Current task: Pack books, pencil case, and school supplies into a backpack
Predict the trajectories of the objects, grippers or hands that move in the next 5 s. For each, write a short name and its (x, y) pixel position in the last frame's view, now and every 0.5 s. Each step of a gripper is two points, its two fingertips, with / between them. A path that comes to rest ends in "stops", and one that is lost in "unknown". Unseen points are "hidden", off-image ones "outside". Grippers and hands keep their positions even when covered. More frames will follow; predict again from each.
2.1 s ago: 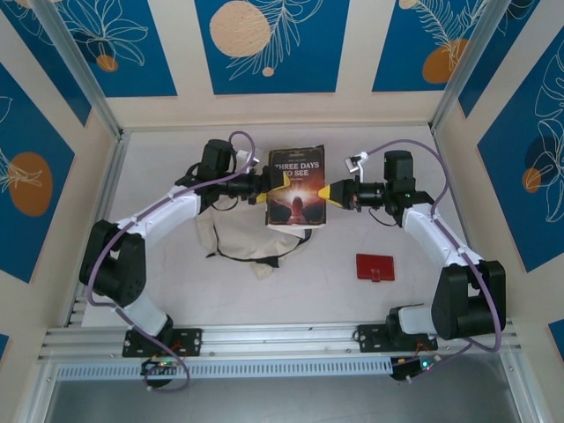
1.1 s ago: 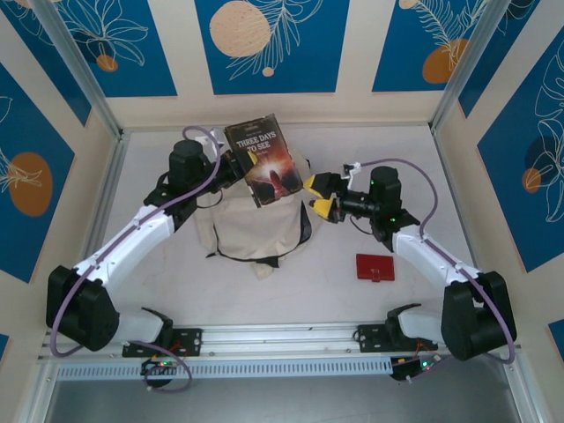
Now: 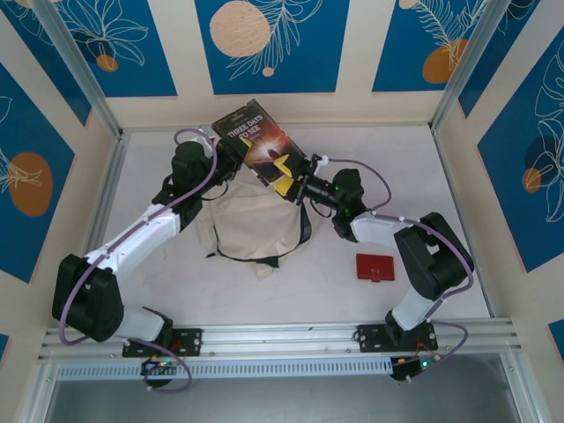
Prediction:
dark paperback book: (259, 144) (261, 150) (301, 159) (351, 167) (357, 175) (360, 179) (361, 182) (355, 188) (338, 199) (321, 210) hidden
beige backpack: (256, 206) (256, 206) (256, 206) (256, 206) (256, 206) (260, 207) (265, 208) (270, 209) (272, 208) stops
robot's left gripper: (235, 142)/(236, 140) (233, 145)/(237, 137) (219, 178)/(240, 165) (236, 205)/(261, 209) (253, 222)/(269, 237) (257, 225)/(261, 230) (261, 207)/(261, 207) (274, 163)/(274, 163) (283, 166)/(283, 166) stops
robot's right gripper: (281, 157)/(276, 171) (283, 160)/(282, 163) (323, 170)/(323, 173) (364, 181)/(365, 183) (372, 188)/(372, 190) (372, 188)/(373, 191) (375, 192)/(376, 194) (371, 210)/(372, 212) (341, 216)/(342, 218) (340, 217)/(342, 219) (328, 215)/(329, 217)

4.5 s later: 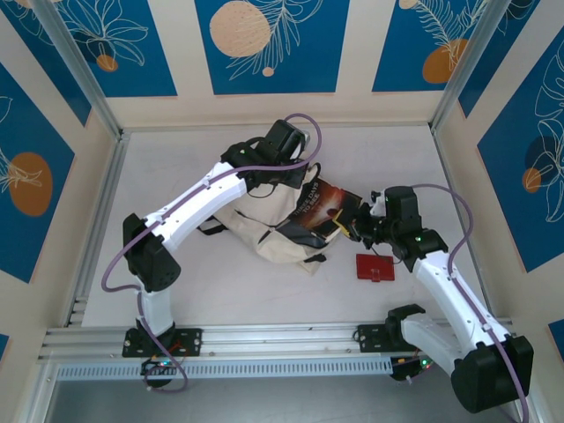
robot's left gripper: (283, 166)/(284, 166) (284, 166)/(284, 166) (285, 167)/(285, 167) (285, 167)/(285, 167) (286, 170)/(286, 170) (238, 190)/(265, 190) (203, 232)/(226, 225) (225, 240)/(242, 233) (229, 234)/(246, 227) (206, 227)/(229, 219) (186, 236)/(214, 224)
robot's right gripper: (340, 216)/(342, 219) (328, 215)/(329, 218) (313, 202)/(314, 204) (296, 190)/(297, 194) (310, 203)/(318, 221) (341, 220)/(357, 233) (287, 237)/(307, 240) (297, 227)/(315, 231) (295, 204)/(314, 207) (275, 246)/(291, 247) (263, 259)/(277, 262)

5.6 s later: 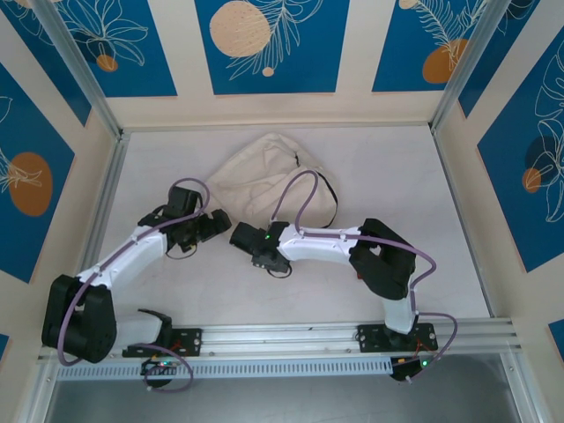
beige backpack: (272, 197) (272, 197) (272, 197) (272, 197) (271, 197) (268, 198) (262, 198) (248, 201) (248, 201) stops
robot's left gripper: (184, 237)/(213, 225) (186, 237)/(214, 224) (206, 240)/(228, 227) (236, 243)/(247, 236) (241, 237)/(241, 237) (238, 237)/(238, 237) (206, 230)/(211, 227) (178, 243)/(197, 230) (194, 243)/(205, 232) (193, 236)/(194, 236) (174, 237)/(188, 228)
robot's right gripper: (272, 253)/(278, 255) (272, 254)/(279, 256) (271, 254)/(272, 254) (270, 254)/(270, 254) (280, 254)/(280, 254) (300, 249)/(300, 249) (278, 245)/(278, 245) (236, 242)/(236, 241) (234, 246)/(234, 246) (278, 248)/(278, 248) (265, 246)/(266, 246)

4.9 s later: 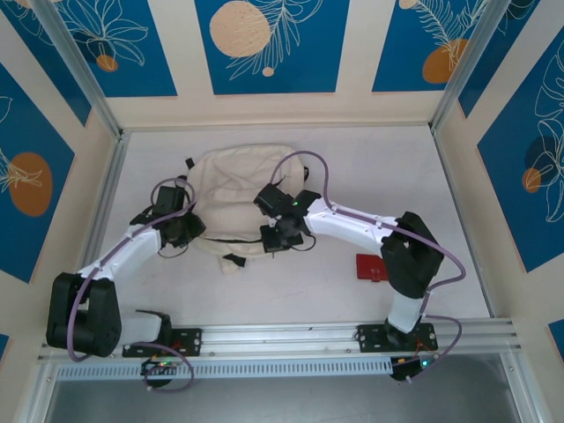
robot's left gripper: (180, 233)/(187, 229) (186, 248)/(201, 234) (194, 243)/(195, 242) (192, 241)/(193, 241) (178, 242)/(195, 231) (199, 254)/(217, 238) (210, 251)/(223, 241) (209, 245)/(220, 238) (210, 245)/(220, 238) (211, 244)/(217, 240) (210, 248)/(212, 247)
robot's right gripper: (276, 244)/(276, 244) (232, 255)/(233, 254) (245, 253)/(245, 253) (261, 236)/(262, 236) (255, 238)/(256, 237) (250, 240)/(251, 240) (258, 241)/(266, 238) (258, 238)/(269, 234) (257, 230)/(269, 229) (267, 237)/(267, 237) (276, 221)/(276, 221)

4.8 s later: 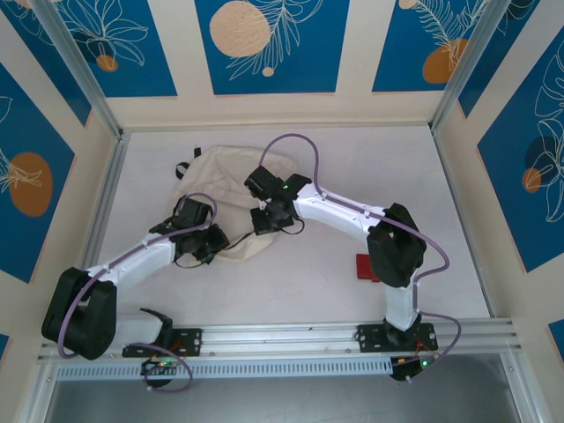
beige backpack: (236, 202) (236, 202) (241, 202) (251, 203) (259, 206) (264, 208) stops
robot's left gripper: (212, 245)/(214, 243) (210, 247)/(212, 246) (202, 251)/(217, 243) (194, 233)/(221, 222) (237, 221)/(257, 219) (293, 231)/(310, 235) (301, 227)/(305, 229) (299, 233)/(299, 233) (298, 233)/(298, 234) (290, 234)/(302, 238) (238, 197)/(270, 199)
robot's right gripper: (269, 224)/(269, 224) (278, 215)/(278, 215) (290, 213)/(290, 213) (337, 221)/(337, 221) (326, 214)/(326, 214) (327, 206)/(327, 207) (328, 205)/(328, 205) (327, 200)/(327, 200) (325, 192)/(326, 192) (326, 191)/(327, 191) (328, 188)/(348, 195)

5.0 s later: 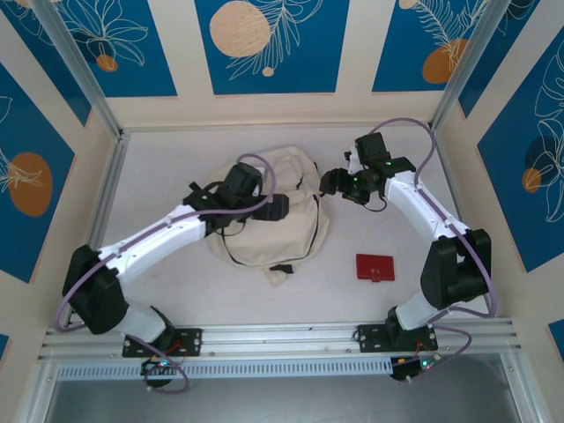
beige backpack: (267, 209) (270, 213) (274, 216) (277, 219) (278, 219) (278, 219) (278, 219) (277, 219) (275, 219) stops
robot's left gripper: (240, 197)/(271, 200) (196, 206)/(229, 201) (204, 208)/(237, 205) (237, 196)/(264, 198) (289, 187)/(307, 196) (301, 194)/(310, 200) (303, 194)/(305, 194) (296, 189)/(296, 189) (274, 194)/(274, 194) (261, 193)/(261, 193) (268, 194)/(268, 194)
robot's right gripper: (329, 188)/(349, 196) (315, 202)/(333, 206) (324, 218)/(327, 219) (331, 230)/(346, 236) (355, 201)/(373, 215) (356, 205)/(371, 220) (351, 207)/(366, 221) (335, 206)/(350, 217) (330, 218)/(345, 227) (331, 211)/(347, 219) (307, 199)/(319, 204)

